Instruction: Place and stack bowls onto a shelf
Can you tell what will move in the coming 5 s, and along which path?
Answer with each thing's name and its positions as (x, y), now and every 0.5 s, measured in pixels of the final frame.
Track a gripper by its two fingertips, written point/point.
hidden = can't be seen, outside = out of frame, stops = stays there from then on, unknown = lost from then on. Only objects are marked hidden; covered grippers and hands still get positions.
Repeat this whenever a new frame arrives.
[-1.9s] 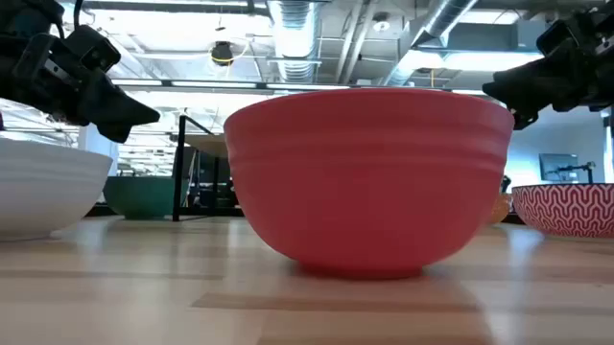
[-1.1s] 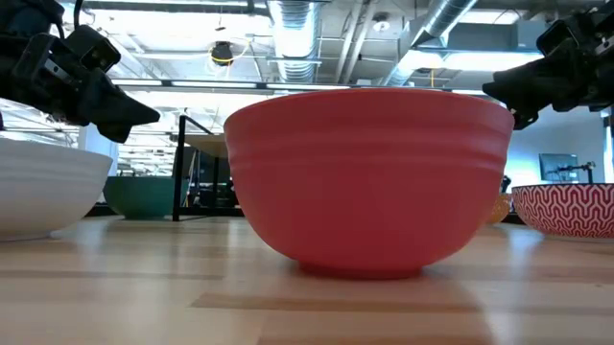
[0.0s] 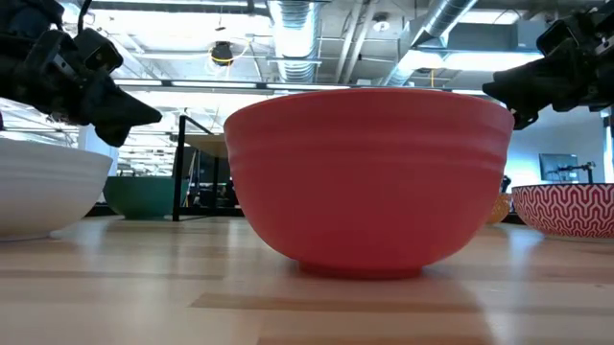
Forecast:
robot's left gripper: (157, 117)/(157, 117) (170, 99)/(170, 99) (175, 56)/(175, 56) (171, 49)/(173, 48) (178, 73)/(184, 68) (204, 50)/(208, 46) (216, 78)/(220, 74) (228, 85)/(232, 83) (225, 90)/(229, 89) (226, 90)/(229, 88) (244, 83)/(247, 81)
robot's right gripper: (497, 84)/(486, 95) (486, 88)/(478, 84) (478, 56)/(474, 61) (477, 44)/(475, 60) (467, 32)/(471, 45) (436, 76)/(444, 86) (445, 127)/(453, 130) (503, 176)/(514, 175) (502, 199)/(518, 197) (501, 210)/(505, 209) (495, 163)/(498, 163)

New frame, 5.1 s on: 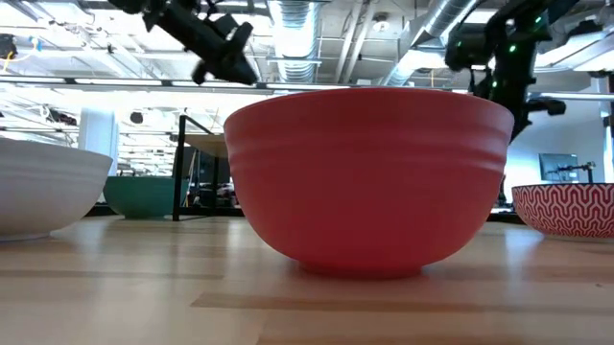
orange bowl with teal interior: hidden (442, 96) (418, 87) (394, 78) (374, 71) hidden hidden hidden hidden hidden hidden
robot's left gripper: (256, 82)/(259, 80) (323, 66)/(326, 62) (358, 47)/(369, 37) (349, 58)/(359, 54) (346, 63)/(348, 63) (342, 64)/(347, 63) (321, 56)/(327, 56) (301, 67)/(306, 67) (291, 75)/(298, 74) (289, 72)/(297, 70) (280, 61)/(288, 59)
robot's right gripper: (493, 154)/(496, 154) (464, 96)/(466, 96) (414, 61)/(416, 60) (391, 61)/(393, 61) (385, 61)/(388, 61) (377, 64)/(379, 64) (360, 98)/(362, 98) (373, 129)/(377, 130) (368, 122)/(383, 128) (394, 78)/(408, 87) (436, 75)/(455, 93)

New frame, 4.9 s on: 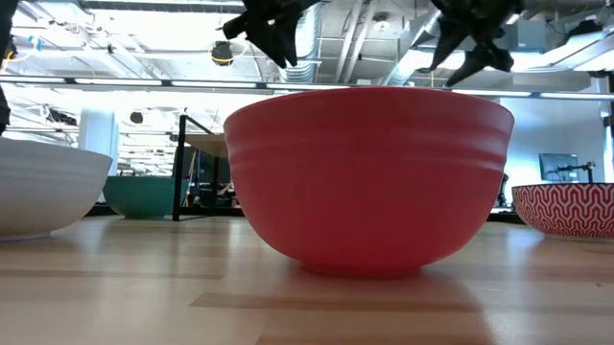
red and white patterned bowl: (579, 211) (579, 211) (579, 211) (579, 211) (579, 211) (579, 211) (580, 211) (510, 161) (422, 98) (369, 60) hidden
robot's left gripper: (287, 65)/(295, 63) (269, 51)/(276, 50) (256, 73)/(260, 69) (198, 78)/(199, 78) (225, 36)/(223, 29) (209, 62)/(208, 61) (186, 85)/(190, 80) (208, 68)/(213, 63) (218, 75)/(223, 70) (220, 82)/(226, 77) (220, 85)/(227, 80)
robot's right gripper: (430, 70)/(447, 87) (462, 78)/(486, 99) (491, 130)/(518, 145) (427, 116)/(448, 140) (490, 119)/(492, 134) (544, 172)/(544, 175) (552, 212)/(559, 212) (530, 138)/(531, 138) (385, 54)/(386, 54) (352, 90)/(352, 90) (354, 98)/(355, 98)

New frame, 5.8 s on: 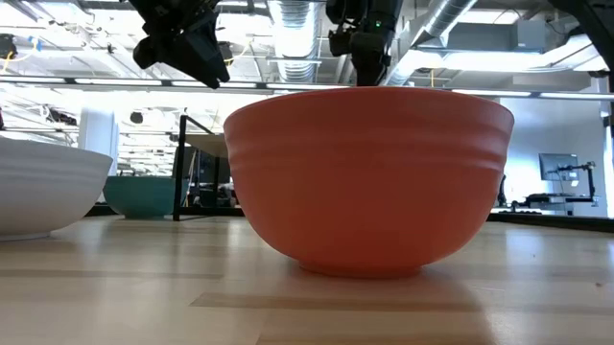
robot's left gripper: (220, 85)/(228, 80) (219, 84)/(226, 78) (206, 85)/(213, 79) (213, 87)/(219, 82) (231, 81)/(235, 74) (230, 82)/(234, 75) (233, 95)/(238, 88) (233, 96)/(238, 90) (236, 99)/(241, 92) (237, 100)/(242, 95) (253, 99)/(259, 94)
robot's right gripper: (362, 106)/(363, 108) (359, 77)/(365, 82) (411, 77)/(419, 80) (482, 117)/(489, 119) (577, 137)/(578, 143) outside outside outside outside outside (448, 102)/(450, 104)

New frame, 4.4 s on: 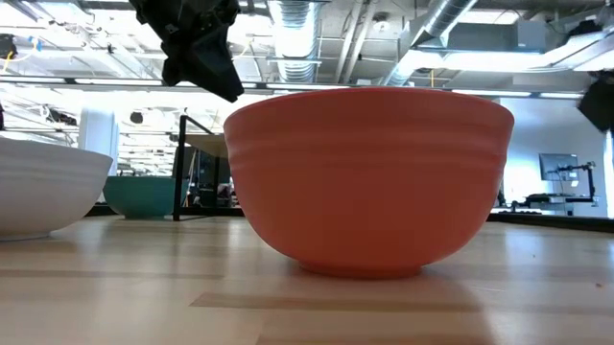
blue patterned bowl: hidden (490, 78) (379, 48) hidden hidden hidden hidden hidden hidden hidden (368, 100)
robot's left gripper: (237, 99)/(241, 94) (252, 97)/(258, 92) (258, 102)/(264, 97) (257, 108)/(264, 101) (254, 111)/(262, 105) (249, 114)/(256, 109) (257, 93)/(260, 90) (265, 76)/(265, 76) (267, 70)/(267, 70) (268, 67)/(268, 67) (270, 62)/(270, 62)
robot's right gripper: outside (488, 125)/(490, 128) (383, 71)/(384, 73) (376, 95)/(377, 96) (372, 106)/(375, 108) (367, 96)/(375, 104) (370, 71)/(378, 80) (368, 83)/(376, 91) (357, 101)/(362, 107) (343, 74)/(347, 80) (331, 95)/(335, 100)

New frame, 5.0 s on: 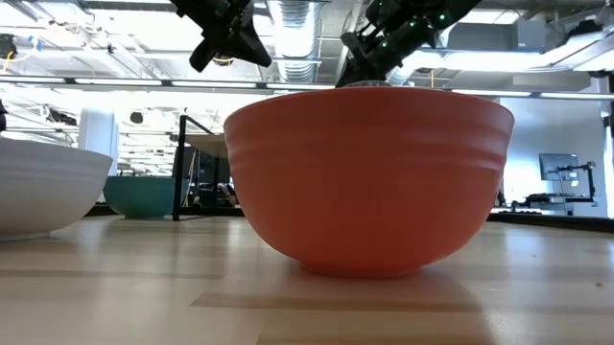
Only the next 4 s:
robot's left gripper: (270, 62)/(270, 62) (271, 55)/(271, 55) (261, 69)/(262, 66) (272, 110)/(280, 101) (265, 120)/(274, 111) (231, 134)/(239, 128) (231, 134)/(238, 129) (231, 137)/(239, 133) (251, 130)/(260, 124)
robot's right gripper: (331, 95)/(335, 100) (350, 67)/(354, 73) (408, 61)/(415, 66) (411, 127)/(432, 139) (362, 184)/(390, 200) (365, 223)/(389, 234) (372, 205)/(377, 208) (368, 105)/(371, 108) (363, 29)/(365, 33)

